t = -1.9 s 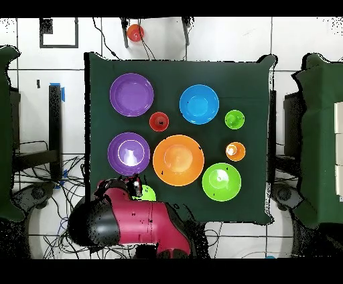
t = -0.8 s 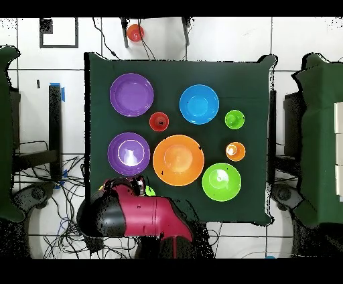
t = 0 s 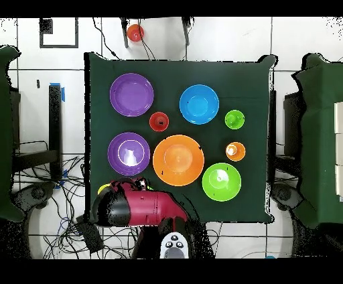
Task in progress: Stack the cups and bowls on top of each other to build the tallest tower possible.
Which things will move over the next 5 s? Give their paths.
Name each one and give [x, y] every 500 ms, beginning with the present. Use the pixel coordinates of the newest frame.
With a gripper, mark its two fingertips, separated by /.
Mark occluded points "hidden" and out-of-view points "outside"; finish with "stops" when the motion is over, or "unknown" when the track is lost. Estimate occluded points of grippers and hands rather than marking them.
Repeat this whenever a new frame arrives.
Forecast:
gripper: [130, 180]/[141, 179] [133, 180]/[143, 179] [136, 178]/[147, 177] [139, 178]/[149, 177] [139, 180]/[148, 179] [139, 181]/[148, 181] [142, 181]/[151, 181] [142, 177]/[151, 177] [139, 174]/[149, 173] [139, 168]/[149, 167] [141, 165]/[151, 165]

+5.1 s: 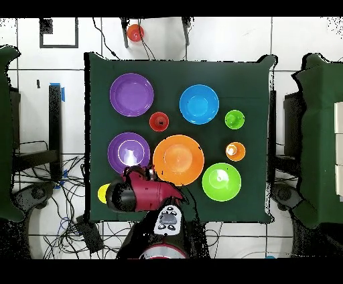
gripper: [141, 166]/[151, 165] [139, 176]/[149, 176] [133, 187]/[144, 186] [131, 191]/[141, 191] [132, 190]/[142, 191] [137, 197]/[146, 197] [139, 201]/[148, 202] [138, 200]/[147, 201] [138, 201]/[147, 201] [141, 199]/[150, 199] [145, 192]/[155, 192]

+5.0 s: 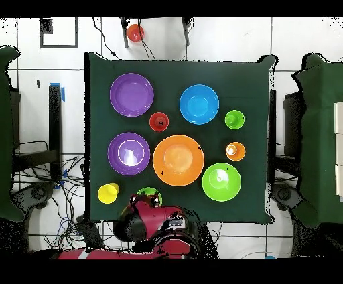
small green bowl: [149, 200] [149, 200] [149, 200] [149, 200] [148, 200] [148, 200] [149, 200] [150, 200] [152, 203] [155, 206] [156, 206]
gripper: [145, 193]/[155, 193] [148, 187]/[158, 188] [147, 186]/[157, 186] [149, 186]/[159, 186] [160, 189]/[170, 189] [166, 195]/[176, 195] [162, 201]/[172, 200] [159, 207]/[168, 206] [159, 211]/[168, 210] [161, 212]/[170, 211] [161, 210]/[171, 208]

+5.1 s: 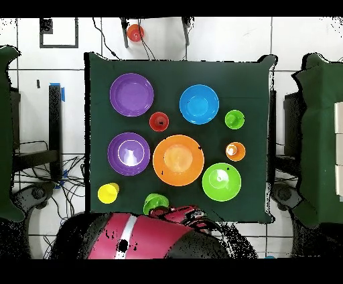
small green bowl: [156, 206] [150, 200] stops
gripper: [161, 209]/[171, 208] [155, 195]/[165, 194] [148, 189]/[158, 189] [145, 193]/[155, 192] [148, 196]/[157, 196] [150, 194]/[160, 194] [155, 191]/[165, 191] [164, 196]/[174, 196] [164, 201]/[174, 200] [162, 201]/[172, 201] [162, 203]/[171, 203]

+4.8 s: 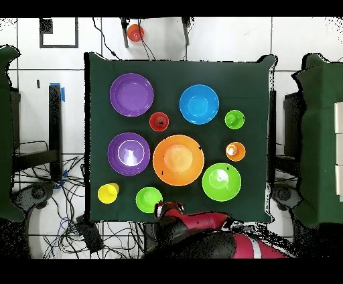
small green bowl: [149, 200] [149, 200] [151, 202] [153, 204] [152, 206] [153, 207] [152, 208] [150, 208] [149, 205] [148, 194] [145, 186]
gripper: [162, 202]/[172, 201] [159, 207]/[168, 207] [156, 209]/[165, 208] [155, 210]/[164, 209] [155, 209]/[164, 208] [156, 207]/[166, 207] [159, 208]/[162, 207] [160, 205]/[162, 205] [160, 205]/[162, 205] [160, 197]/[160, 197] [157, 189]/[157, 189]

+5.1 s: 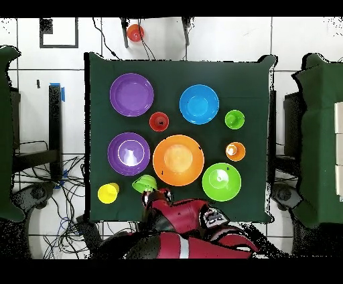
small green bowl: [145, 184] [146, 176] [146, 166] [147, 163] [145, 160] [146, 159] [150, 166] [157, 170] [160, 167] [156, 163] [147, 159]
large orange bowl: [178, 160] [180, 158] [181, 154] [181, 154] [181, 154] [181, 154] [183, 154] [188, 150] [192, 148] stops
gripper: [157, 186]/[157, 186] [158, 176]/[158, 176] [158, 167]/[158, 167] [159, 164]/[159, 164] [157, 162]/[157, 162] [158, 160]/[158, 160] [162, 169]/[162, 169] [170, 171]/[170, 171] [171, 166]/[171, 166] [166, 165]/[166, 165] [157, 161]/[157, 161]

